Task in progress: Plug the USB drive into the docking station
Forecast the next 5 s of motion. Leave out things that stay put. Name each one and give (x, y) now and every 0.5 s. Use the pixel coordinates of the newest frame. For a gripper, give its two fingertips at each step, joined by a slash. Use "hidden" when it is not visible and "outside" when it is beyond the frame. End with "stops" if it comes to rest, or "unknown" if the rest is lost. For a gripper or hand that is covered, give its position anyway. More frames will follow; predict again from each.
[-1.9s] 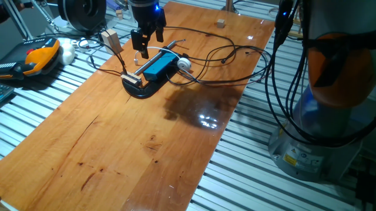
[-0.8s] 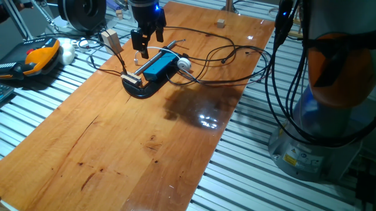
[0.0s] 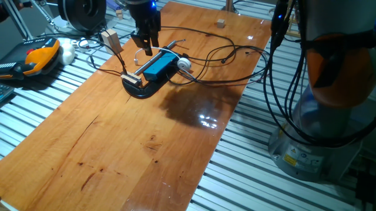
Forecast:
gripper: (149, 54)/(155, 46) (151, 51)/(152, 50) (151, 50)/(151, 50) (151, 51)/(151, 51) (151, 55)/(151, 55) stops

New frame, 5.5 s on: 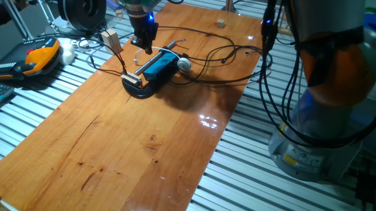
gripper: (149, 53)/(149, 53) (143, 48)/(143, 48) (143, 45)/(143, 45) (142, 50)/(142, 50) (141, 52)/(141, 52) (142, 52)/(142, 52) (141, 51)/(141, 51) (138, 51)/(138, 51) (137, 52)/(140, 48) (135, 52)/(140, 44) (135, 52)/(140, 44)

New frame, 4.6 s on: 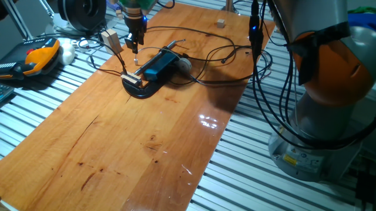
gripper: (135, 52)/(140, 44) (135, 52)/(140, 44) (134, 53)/(139, 46) (134, 55)/(138, 51) (134, 57)/(137, 52) (134, 58)/(137, 53) (134, 60)/(137, 55) (134, 61)/(136, 57) stops

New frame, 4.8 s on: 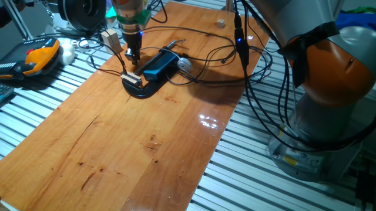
white USB plug with cable: (136, 61) (136, 61) (136, 60) (136, 57) (136, 54) (136, 53) (137, 53) (137, 54) (138, 58) (139, 62) (139, 65)
gripper: (134, 64)/(136, 59) (134, 64)/(136, 60) (135, 63)/(135, 61) (134, 59)/(135, 58) (134, 54)/(135, 53) (134, 52)/(135, 51) (135, 51)/(136, 50) (136, 53)/(137, 52) (137, 57)/(138, 56) (138, 62)/(139, 61) (138, 65)/(139, 64)

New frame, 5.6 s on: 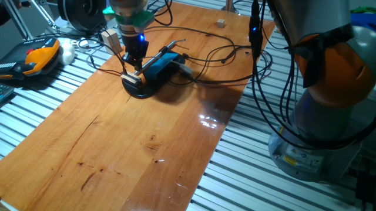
white USB plug with cable: (139, 69) (138, 70) (138, 72) (139, 71) (137, 73) (137, 73) stops

